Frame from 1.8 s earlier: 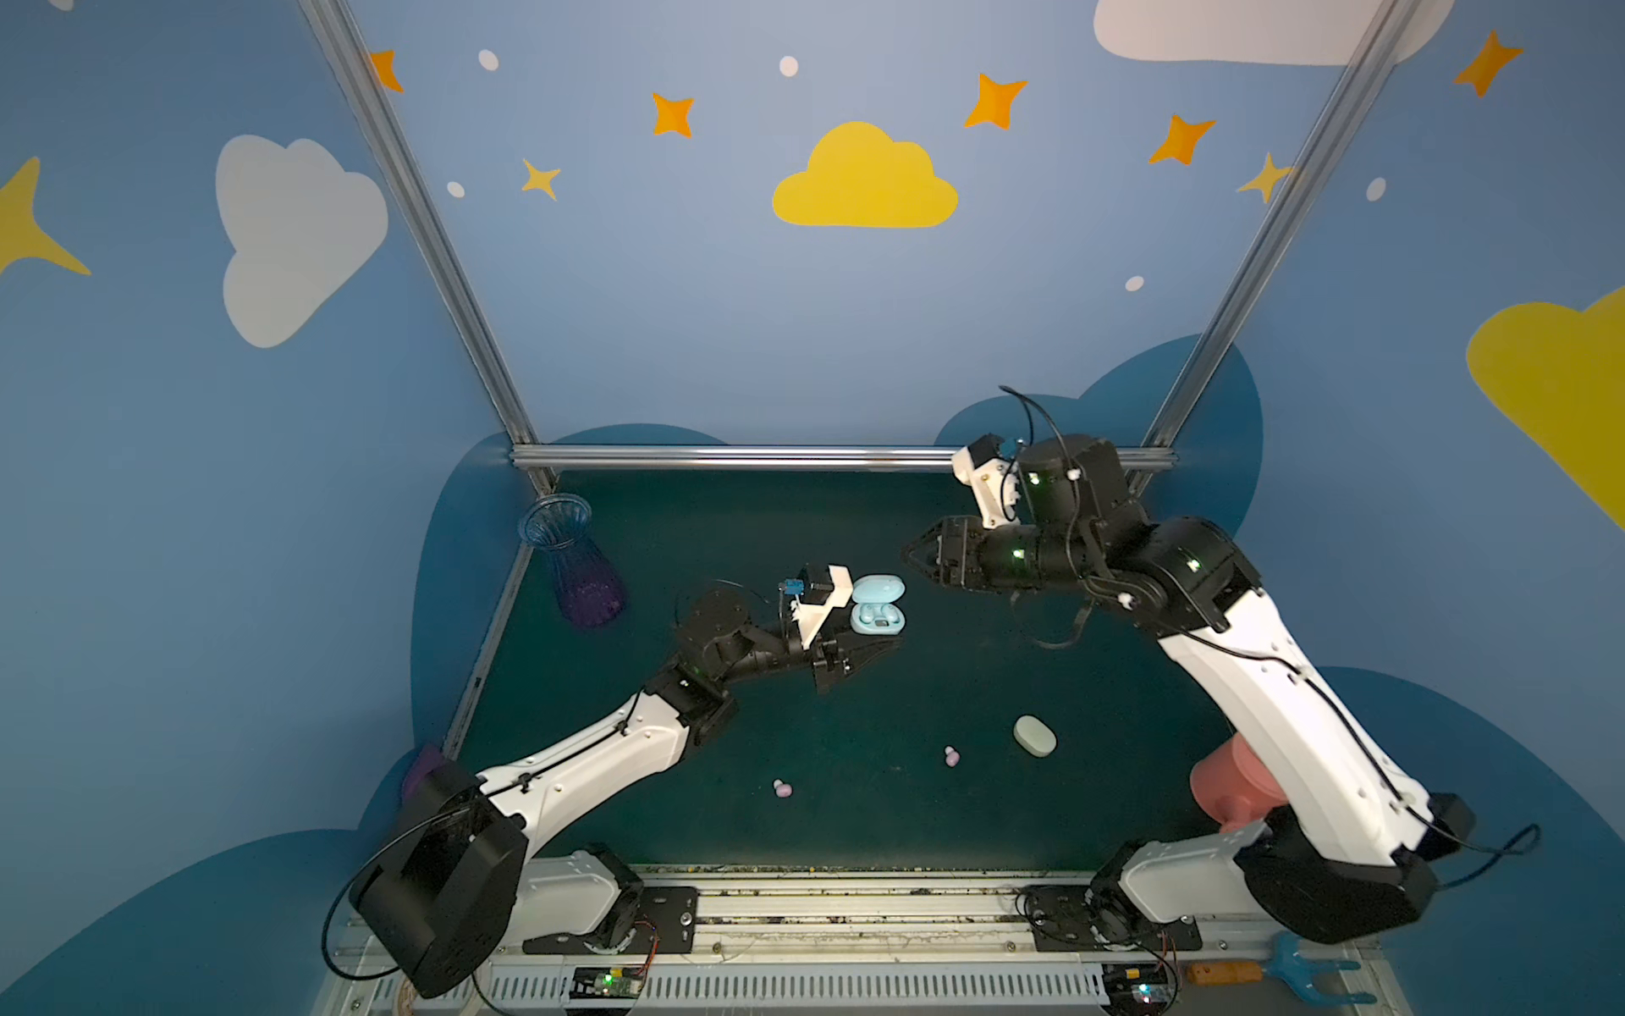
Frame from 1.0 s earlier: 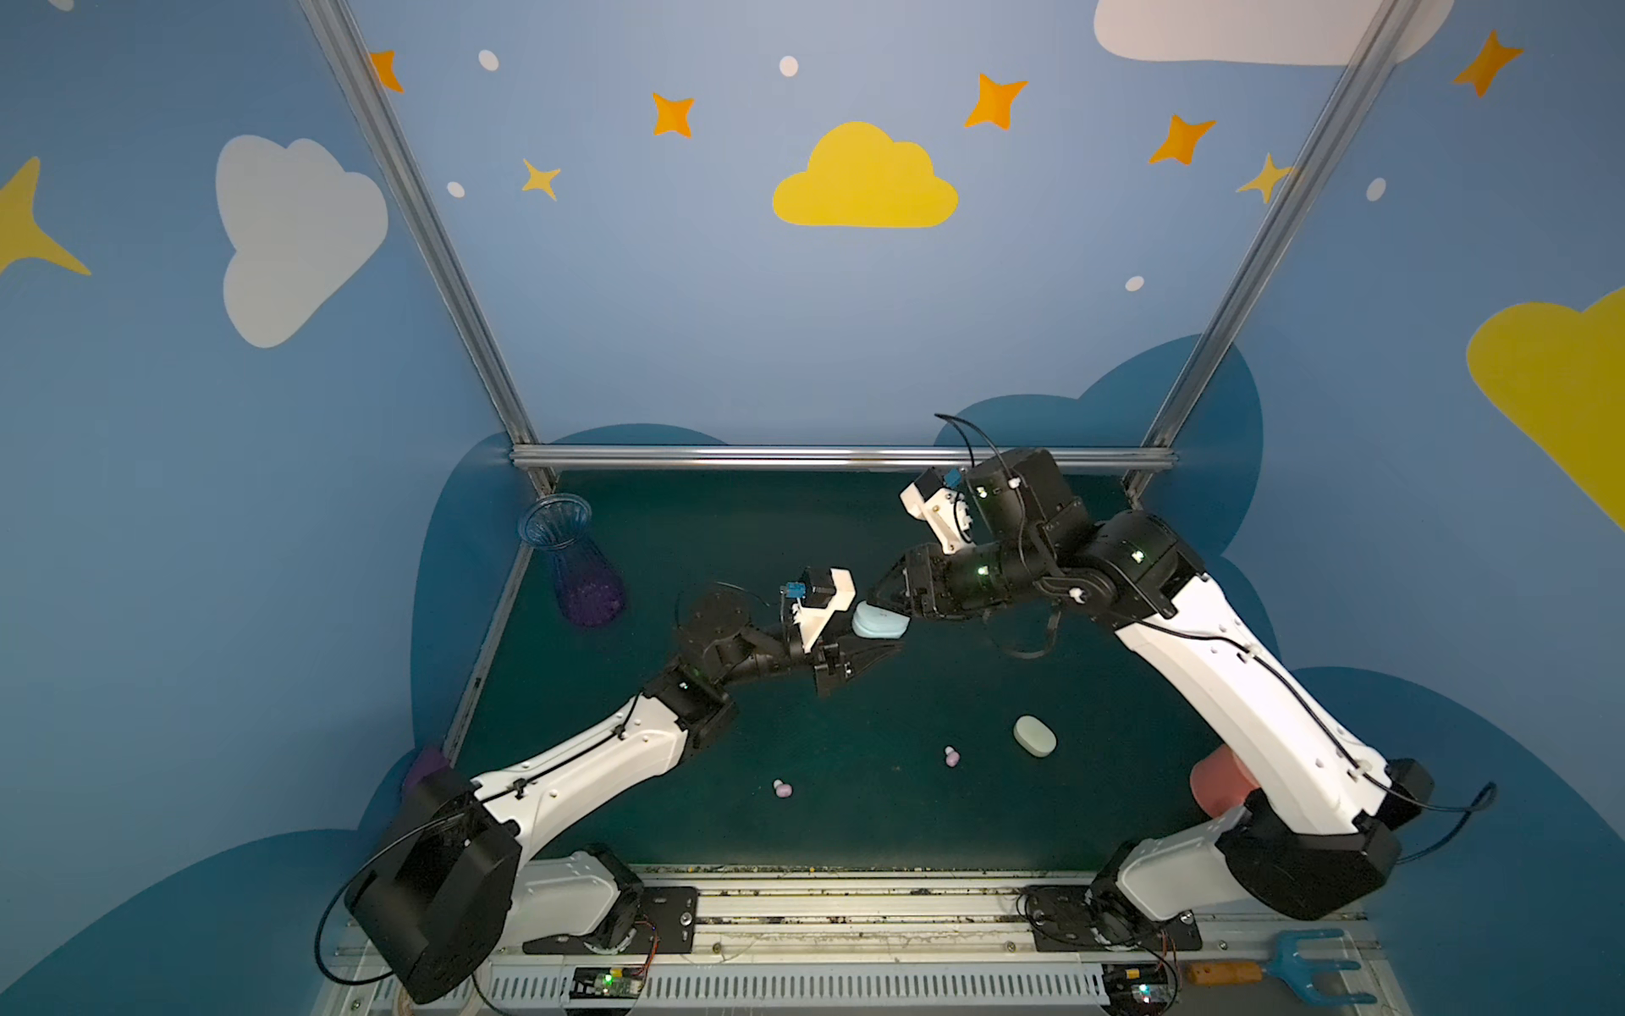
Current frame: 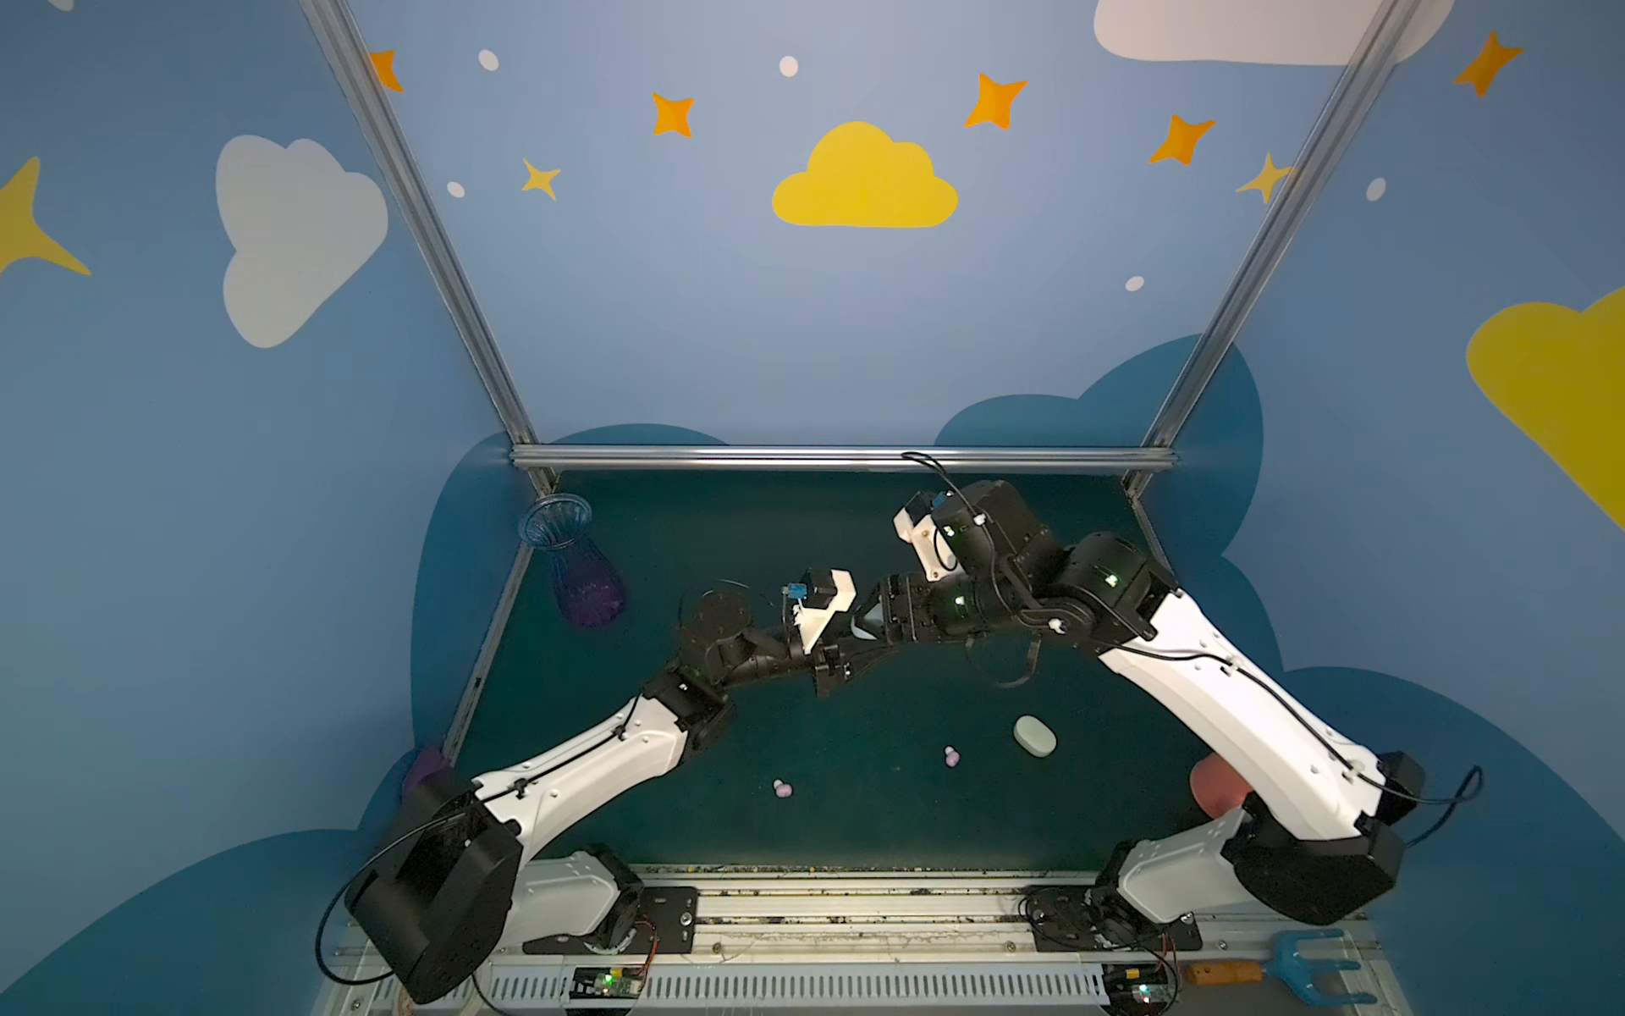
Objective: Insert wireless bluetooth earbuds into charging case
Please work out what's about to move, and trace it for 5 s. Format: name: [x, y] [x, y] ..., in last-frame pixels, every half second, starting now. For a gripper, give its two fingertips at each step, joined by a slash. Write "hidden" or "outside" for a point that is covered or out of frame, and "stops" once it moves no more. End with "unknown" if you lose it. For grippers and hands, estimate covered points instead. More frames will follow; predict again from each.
light blue charging case: [878, 620] [878, 620] [890, 621] [951, 629] [1020, 654] [1070, 675] [1073, 697] stops
left gripper: [894, 643]/[878, 630] [894, 643]/[878, 630] [892, 644]/[876, 633] [885, 653]/[863, 651] [860, 648]/[837, 659] [836, 640]/[811, 652] [826, 640]/[806, 650] [803, 638]/[789, 632] [766, 632]/[760, 600] [741, 620]/[738, 576] [746, 610]/[729, 579]
right gripper: [861, 632]/[861, 602] [858, 630]/[858, 605] [871, 631]/[871, 608] [936, 637]/[934, 614] [1011, 660]/[1007, 637] [1066, 684]/[1057, 660] [1075, 710]/[1057, 680] [1069, 710]/[1046, 678] [1048, 692]/[1031, 668] [1022, 681]/[1007, 665] [1013, 681]/[995, 665]

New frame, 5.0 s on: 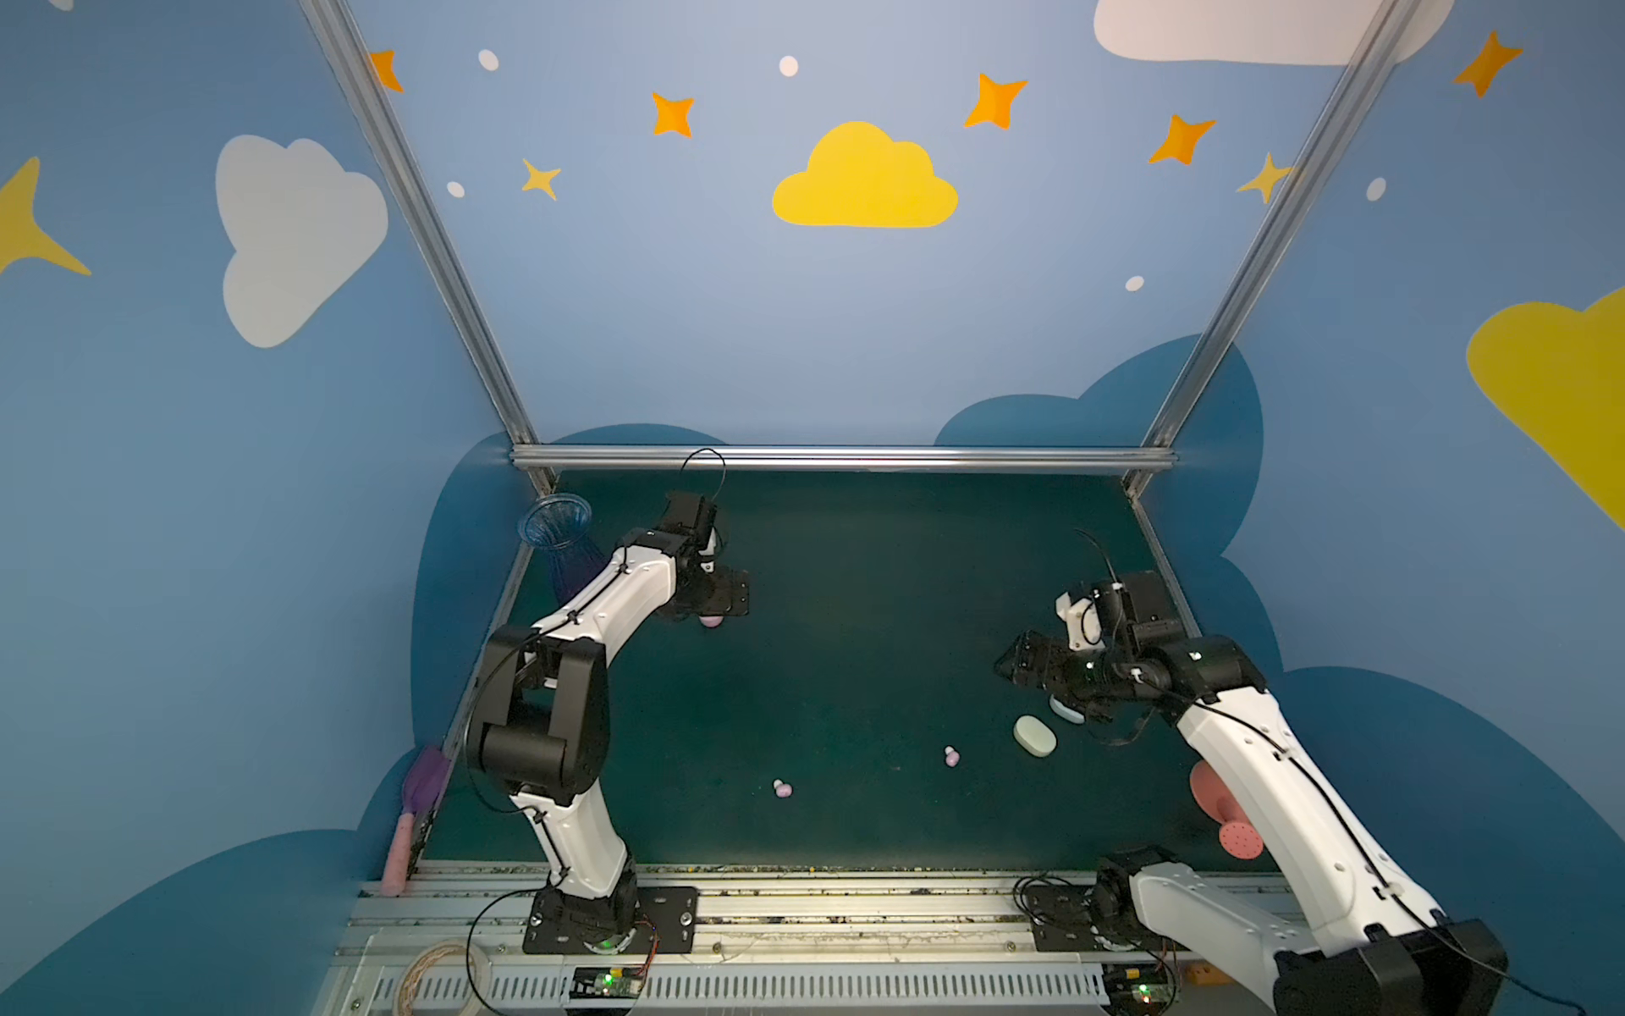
pink charging case: [711, 607] [711, 607] hidden hidden hidden hidden [833, 625] [873, 668] [891, 690] stops
left gripper: [747, 610]/[731, 577] [741, 615]/[696, 612] [734, 617]/[693, 615] [729, 617]/[698, 615] [729, 617]/[698, 615] [741, 622]/[711, 617] [818, 643]/[821, 613] [871, 690]/[882, 655] [887, 712]/[897, 676] stops
right gripper: [1013, 681]/[995, 665] [1011, 681]/[993, 665] [1011, 681]/[990, 665] [1011, 681]/[990, 665] [1011, 681]/[993, 665] [1008, 681]/[990, 665] [985, 672]/[963, 655] [960, 673]/[937, 647] [931, 685]/[912, 658] [910, 691]/[899, 666] [899, 693]/[893, 674]

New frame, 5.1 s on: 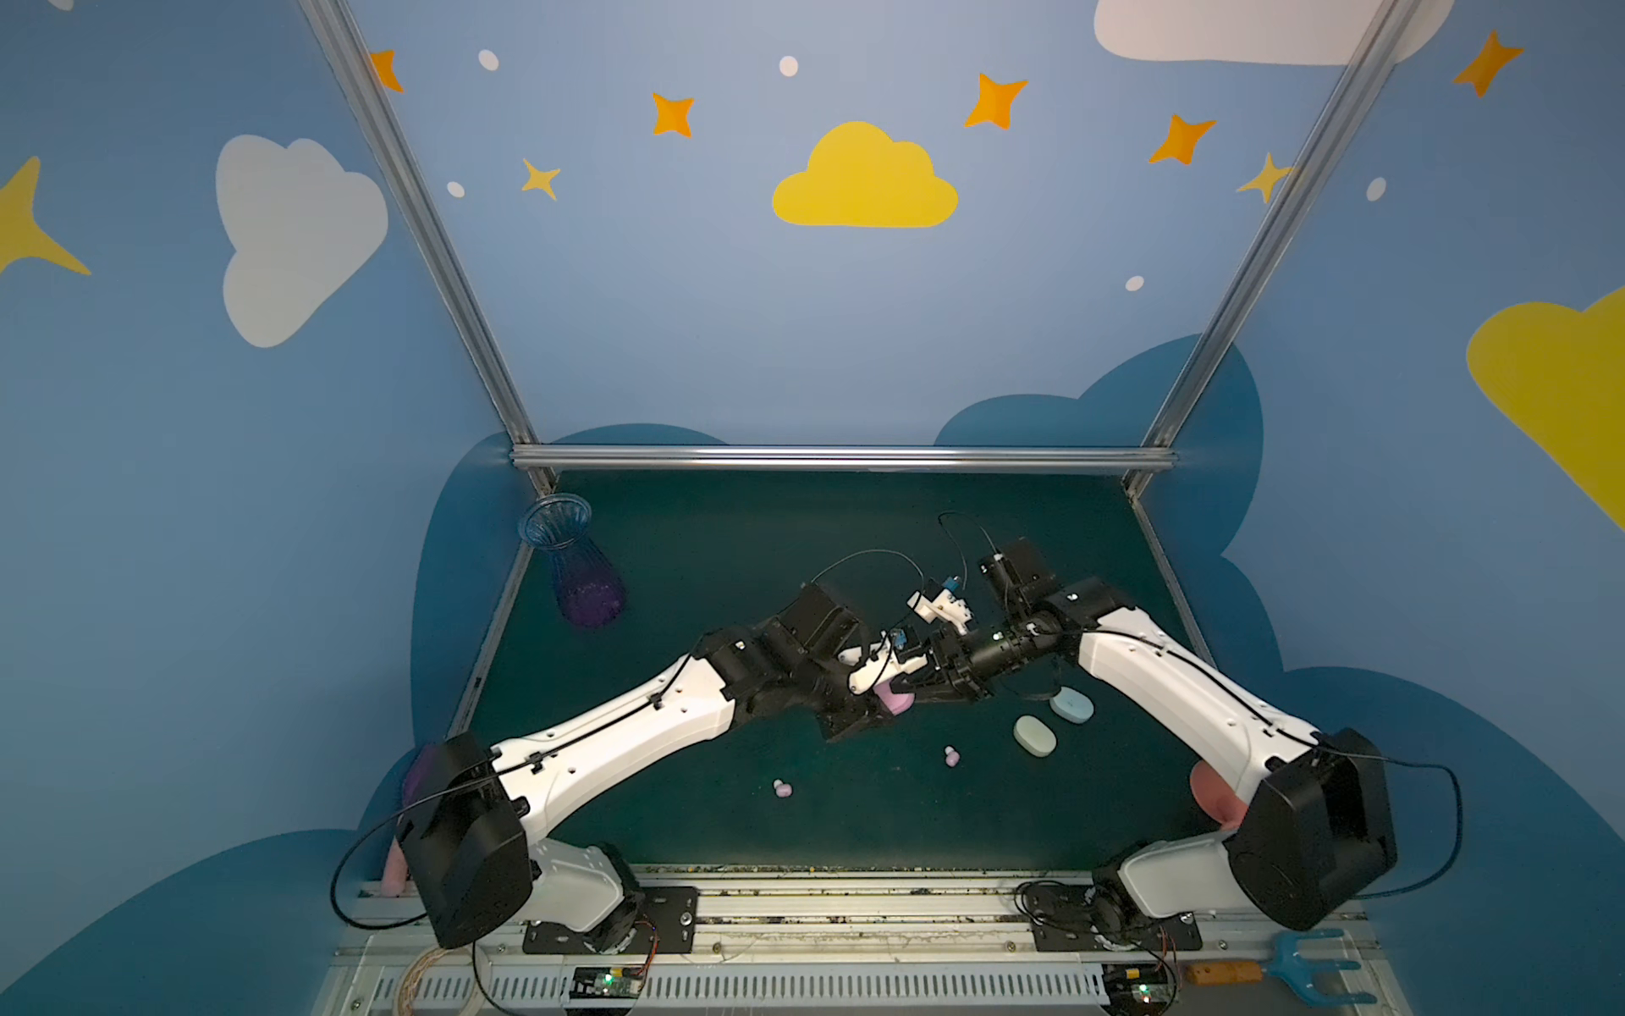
pink charging case: [891, 696] [889, 698] [899, 683] [927, 627] [934, 586] [926, 572] [919, 565] [912, 567] [907, 569] [890, 577] [887, 598]
left gripper: [886, 719]/[896, 681] [884, 721]/[892, 678] [879, 729]/[884, 678] [891, 689]/[900, 648] [895, 618]/[887, 586] [911, 596]/[901, 574] [918, 581]/[908, 563] [909, 580]/[907, 559] [901, 582]/[903, 559] [880, 594]/[886, 569] [882, 615]/[885, 592]
right gripper: [896, 693]/[891, 676] [894, 691]/[891, 678] [908, 678]/[905, 667] [940, 630]/[935, 617] [949, 599]/[944, 583] [939, 589]/[936, 571] [932, 583]/[929, 565] [924, 587]/[923, 569] [920, 589]/[920, 571] [934, 618]/[929, 588] [931, 638]/[923, 596]

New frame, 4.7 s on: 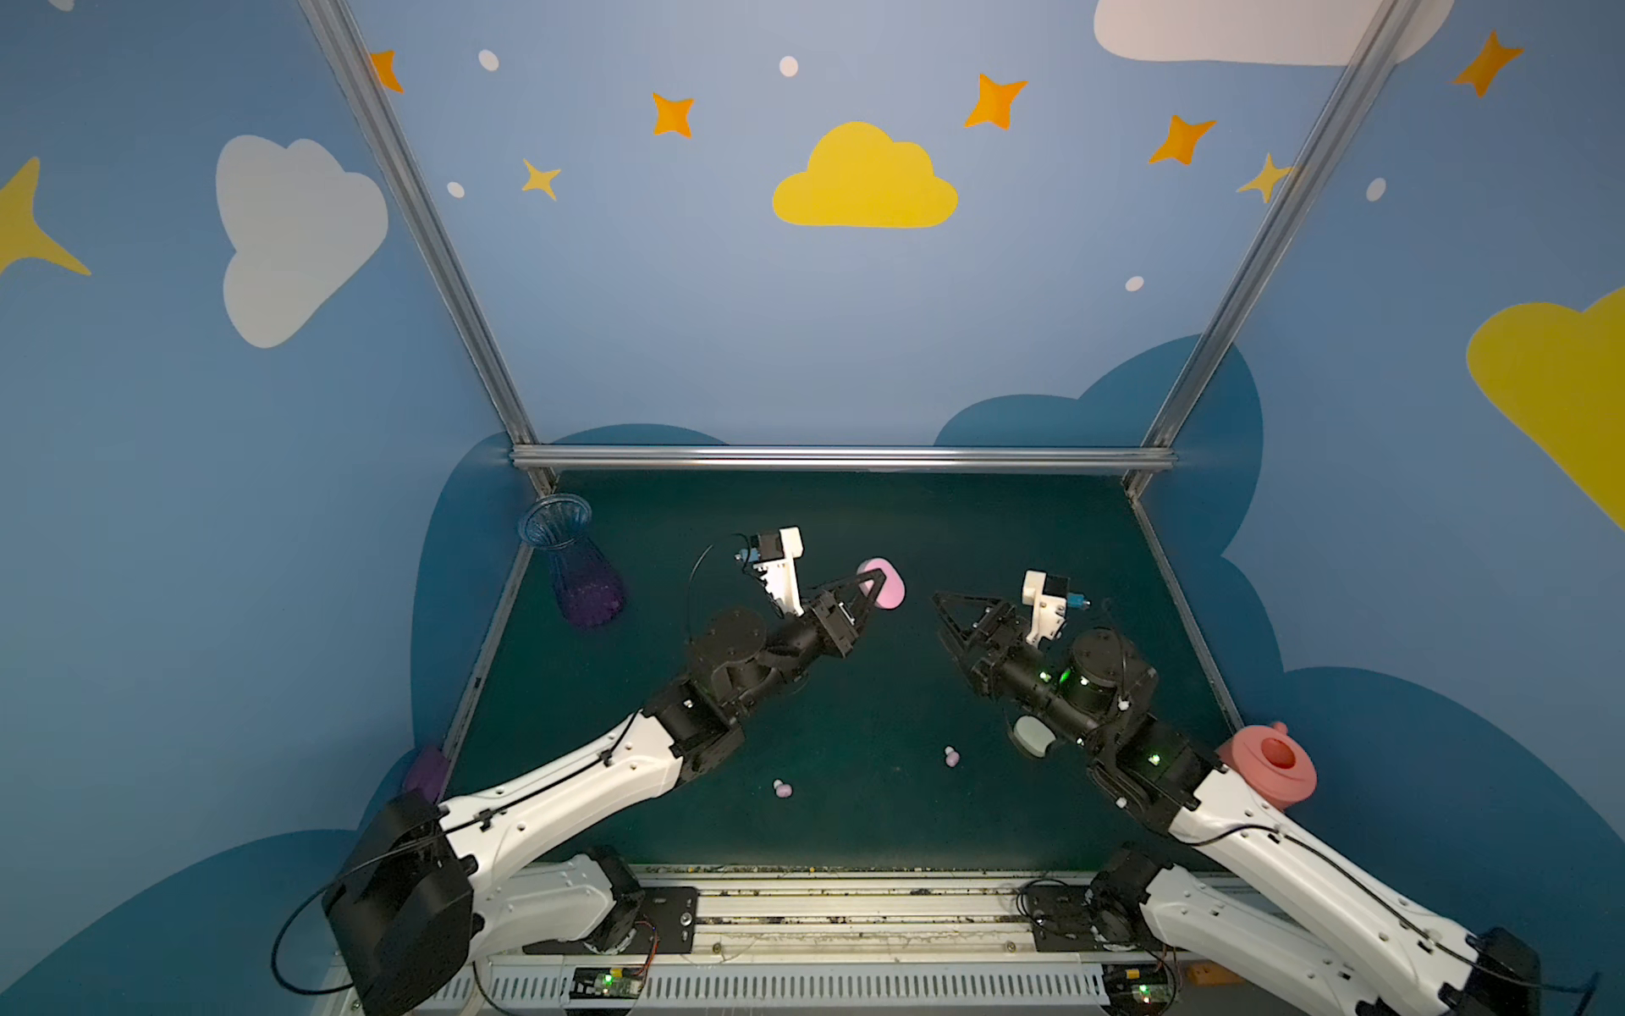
pink charging case: [881, 582] [890, 606] [896, 623] [894, 615] [888, 607] [892, 609] [922, 625] [943, 653] [921, 677] [909, 688] [906, 696]
left gripper: [871, 599]/[878, 574] [888, 623]/[888, 601] [902, 641]/[895, 621] [904, 630]/[889, 612] [900, 623]/[883, 607] [908, 631]/[878, 607] [895, 639]/[858, 632] [878, 671]/[843, 679] [893, 732]/[866, 704] [900, 738]/[884, 698] [906, 733]/[894, 693]
right gripper: [942, 632]/[934, 597] [925, 641]/[917, 595] [911, 646]/[904, 594] [911, 640]/[901, 594] [908, 633]/[898, 589] [906, 629]/[896, 591] [931, 640]/[916, 607] [951, 667]/[930, 635] [935, 690]/[914, 656] [926, 699]/[908, 665] [924, 704]/[906, 673]

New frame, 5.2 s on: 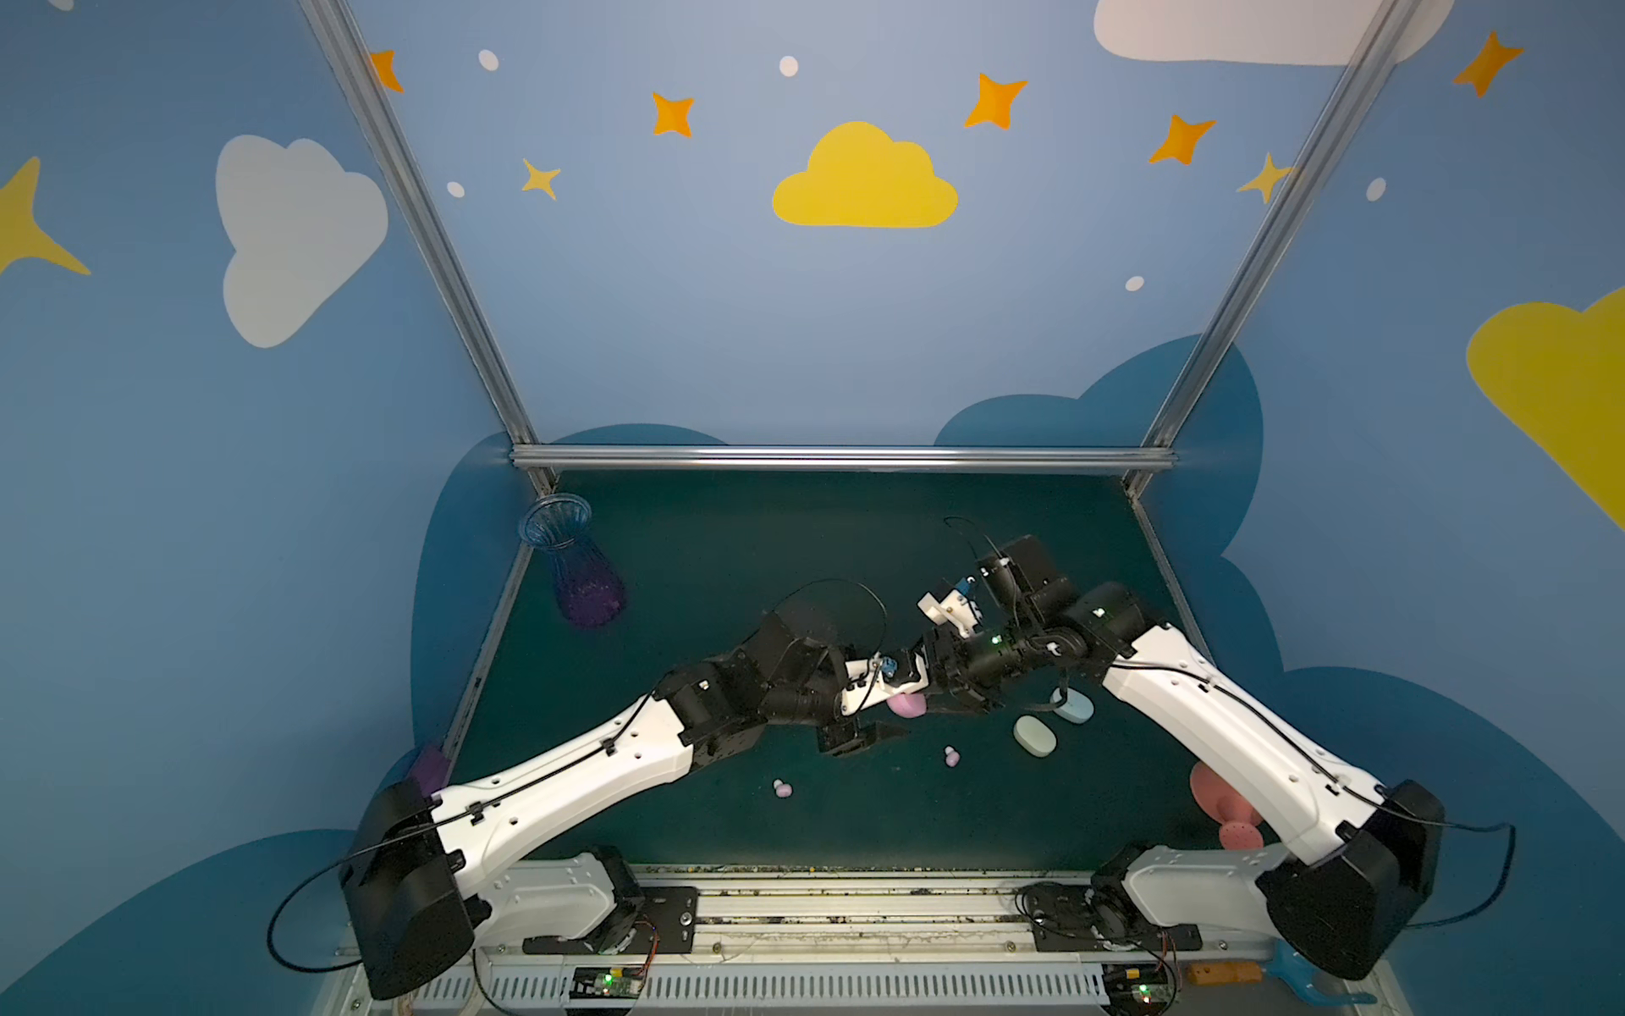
right gripper: [924, 706]/[906, 676] [924, 706]/[906, 676] [924, 708]/[904, 673] [924, 705]/[908, 673] [924, 701]/[911, 673] [938, 696]/[928, 678] [932, 724]/[927, 711] [930, 711]/[927, 700] [939, 681]/[934, 671] [936, 719]/[931, 709] [928, 733]/[923, 723]

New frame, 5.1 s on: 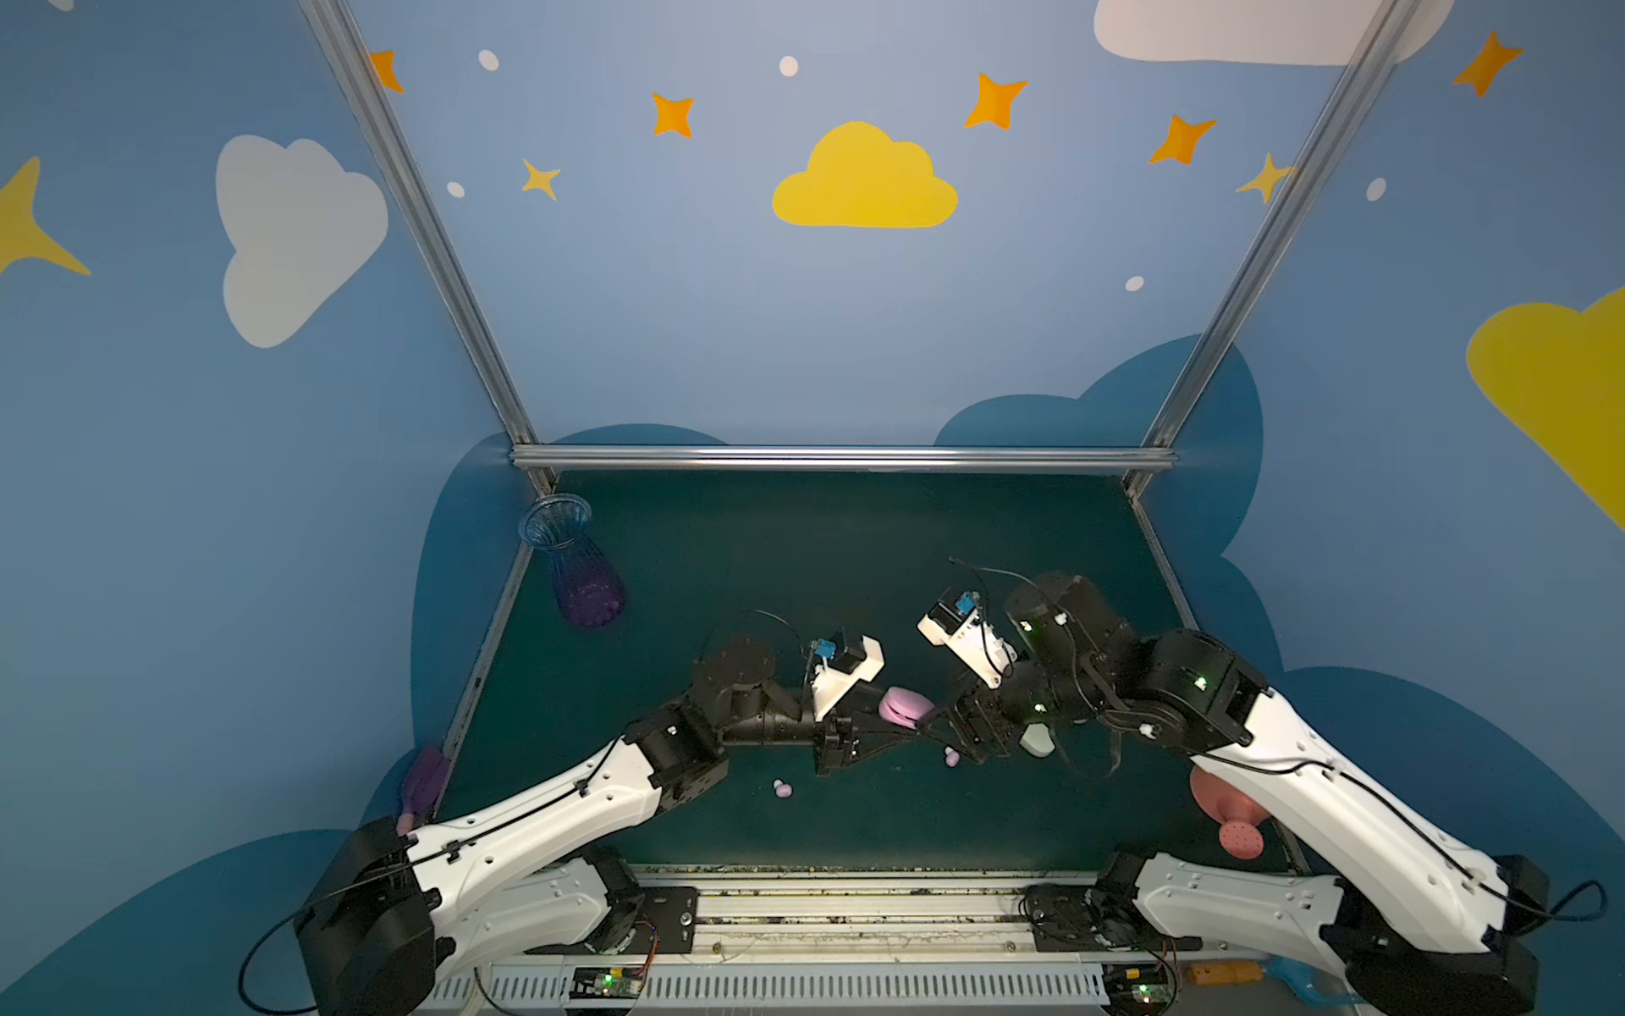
pink charging case: [906, 709] [909, 706] [909, 698] [880, 681] [867, 677] stops
left gripper: [914, 737]/[904, 716] [917, 742]/[904, 721] [917, 734]/[904, 714] [890, 714]/[876, 697] [879, 710]/[864, 695] stops
right gripper: [924, 732]/[919, 721] [929, 693]/[924, 683] [927, 686]/[922, 678] [936, 716]/[928, 701] [939, 740]/[925, 722] [937, 750]/[918, 733] [950, 765]/[905, 736] [947, 761]/[896, 729] [934, 751]/[888, 721] [934, 757]/[896, 734] [927, 762]/[876, 739]

